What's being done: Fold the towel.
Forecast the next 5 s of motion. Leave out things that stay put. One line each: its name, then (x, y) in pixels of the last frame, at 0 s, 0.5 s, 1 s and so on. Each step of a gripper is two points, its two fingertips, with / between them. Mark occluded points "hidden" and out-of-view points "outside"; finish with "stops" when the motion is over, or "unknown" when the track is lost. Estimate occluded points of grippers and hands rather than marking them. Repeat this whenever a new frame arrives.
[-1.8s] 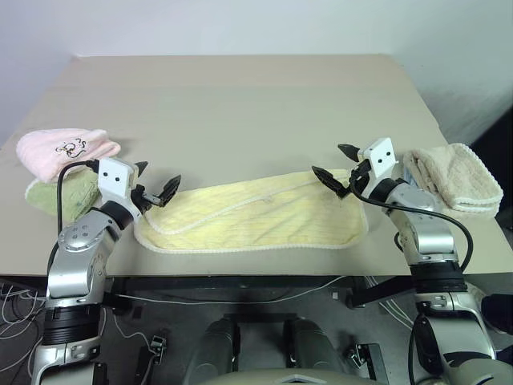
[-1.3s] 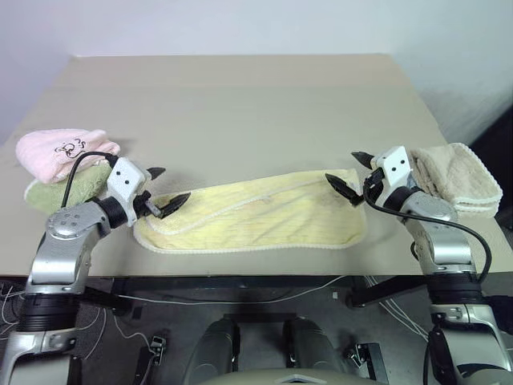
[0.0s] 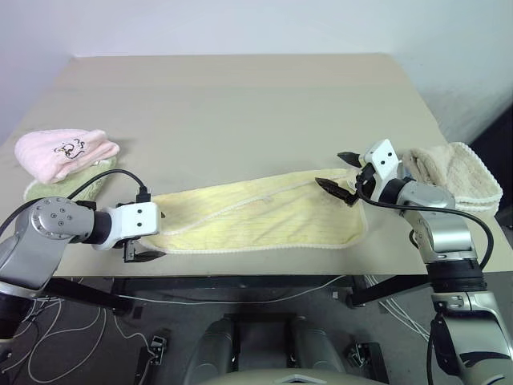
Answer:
yellow towel: (256, 215) (256, 215) (256, 215) (256, 215) (256, 215) (255, 213) (248, 209) (249, 210) (250, 211) (250, 191) (245, 117)
left gripper: (165, 216)/(166, 253) (169, 209)/(172, 246) (171, 206)/(176, 243) (172, 204)/(178, 238) (171, 200)/(176, 219) (166, 184)/(172, 189) (155, 162)/(163, 168) (159, 167)/(167, 172) (159, 173)/(167, 178) (149, 147)/(157, 152) (117, 85)/(128, 91)
right gripper: (337, 154)/(315, 178) (337, 151)/(315, 175) (338, 150)/(315, 174) (339, 149)/(316, 172) (340, 147)/(317, 170) (341, 141)/(317, 165) (351, 144)/(330, 172) (354, 144)/(336, 174) (342, 159)/(337, 171) (346, 136)/(345, 141) (366, 68)/(365, 75)

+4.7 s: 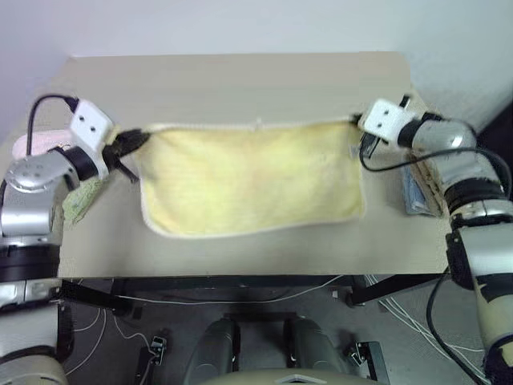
yellow towel: (250, 177) (244, 113) (250, 195) (246, 196) (244, 193) stops
left gripper: (142, 129)/(151, 134) (110, 95)/(121, 101) (118, 217)/(126, 224) (125, 192)/(135, 198) (143, 176)/(152, 183) (135, 172)/(152, 185) (107, 152)/(138, 170) (116, 167)/(147, 184) (128, 144)/(157, 164) (153, 154)/(179, 176) (173, 163)/(196, 185)
right gripper: (352, 116)/(350, 121) (371, 78)/(369, 86) (372, 210)/(369, 217) (358, 183)/(355, 191) (346, 166)/(342, 177) (349, 161)/(340, 177) (355, 165)/(337, 177) (338, 209)/(334, 202) (338, 213)/(330, 197) (341, 207)/(334, 191) (343, 199)/(339, 190)

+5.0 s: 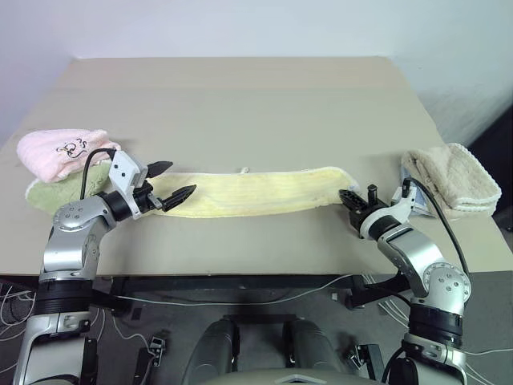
yellow towel: (243, 193) (278, 190) (257, 192) (243, 194) (242, 194) (242, 194) (242, 194) (244, 194) (246, 195) (244, 193) (215, 185)
left gripper: (173, 163)/(196, 185) (177, 164)/(200, 185) (184, 169)/(206, 191) (188, 173)/(212, 194) (184, 180)/(210, 196) (183, 202)/(207, 205) (169, 229)/(194, 221) (170, 223)/(188, 212) (175, 212)/(185, 203) (176, 200)/(178, 192) (164, 174)/(168, 168)
right gripper: (343, 199)/(339, 190) (376, 179)/(373, 172) (330, 179)/(326, 176) (282, 201)/(280, 204) (285, 186)/(269, 208) (284, 168)/(281, 173) (272, 184)/(269, 188) (277, 165)/(272, 170) (282, 159)/(277, 164) (287, 156)/(282, 160) (294, 156)/(289, 161)

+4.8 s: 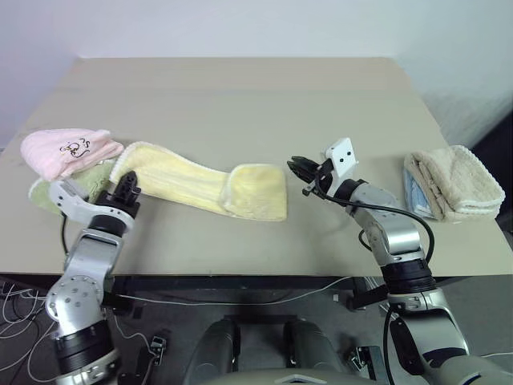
yellow towel: (201, 185) (239, 185) (242, 188) (246, 191) (248, 193) (248, 192) (247, 192) (243, 192) (238, 192) (248, 177) (376, 162)
left gripper: (130, 178)/(133, 171) (225, 166)/(231, 163) (227, 161)/(239, 164) (229, 156)/(248, 164) (232, 180)/(241, 184) (221, 176)/(224, 178) (197, 175)/(200, 176) (188, 180)/(191, 181) (189, 182)/(192, 183) (193, 181)/(196, 183) (212, 182)/(215, 184)
right gripper: (292, 157)/(287, 162) (298, 153)/(294, 158) (301, 154)/(297, 158) (304, 155)/(301, 158) (282, 179)/(279, 182) (282, 182)/(279, 186) (283, 188)/(279, 186) (272, 198)/(267, 193) (253, 198)/(247, 193) (264, 179)/(259, 174) (388, 169)/(384, 164)

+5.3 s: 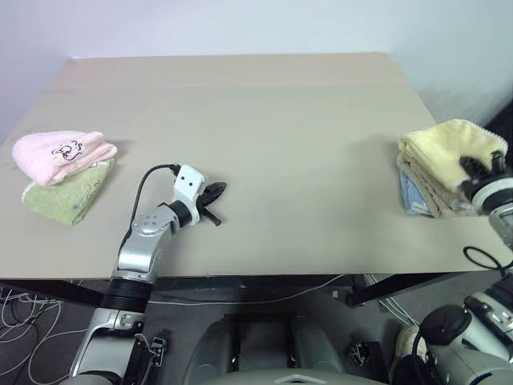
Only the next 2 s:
left gripper: (224, 182)/(227, 184) (229, 185)/(232, 187) (226, 181)/(230, 183) (194, 186)/(197, 188) (175, 197)/(178, 197)
right gripper: (463, 164)/(460, 159) (464, 168)/(462, 156) (475, 153)/(468, 137) (334, 148)/(303, 161) (299, 164)/(273, 184)

